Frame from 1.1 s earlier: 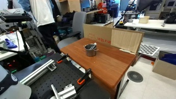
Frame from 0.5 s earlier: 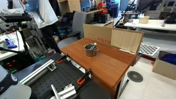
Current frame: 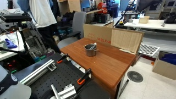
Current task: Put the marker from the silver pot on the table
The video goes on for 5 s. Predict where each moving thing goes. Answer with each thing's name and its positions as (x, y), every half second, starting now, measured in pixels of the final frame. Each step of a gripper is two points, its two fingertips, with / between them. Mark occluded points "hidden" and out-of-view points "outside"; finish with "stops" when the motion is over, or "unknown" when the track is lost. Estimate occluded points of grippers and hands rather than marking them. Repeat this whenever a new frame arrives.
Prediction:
gripper: outside outside outside (94, 11)/(80, 9) (94, 28)/(83, 24) (96, 39)/(86, 35) (95, 46)/(87, 42) (96, 46)/(88, 42) (97, 47)/(91, 43) (99, 47)/(92, 44) (97, 48)/(94, 46)

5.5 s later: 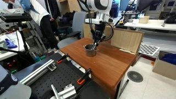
black and white marker: (92, 48) (93, 46) (95, 39) (99, 38) (101, 45) (105, 51) (107, 53) (108, 55) stops
gripper: (97, 46)/(95, 45) (98, 44)/(96, 43) (99, 35)/(98, 34) (105, 35)/(103, 33) (107, 44)/(105, 42) (110, 49)/(109, 47) (113, 52)/(111, 51) (116, 55)/(113, 53) (120, 55)/(113, 50) (120, 54)/(113, 49) (118, 47)/(110, 43)

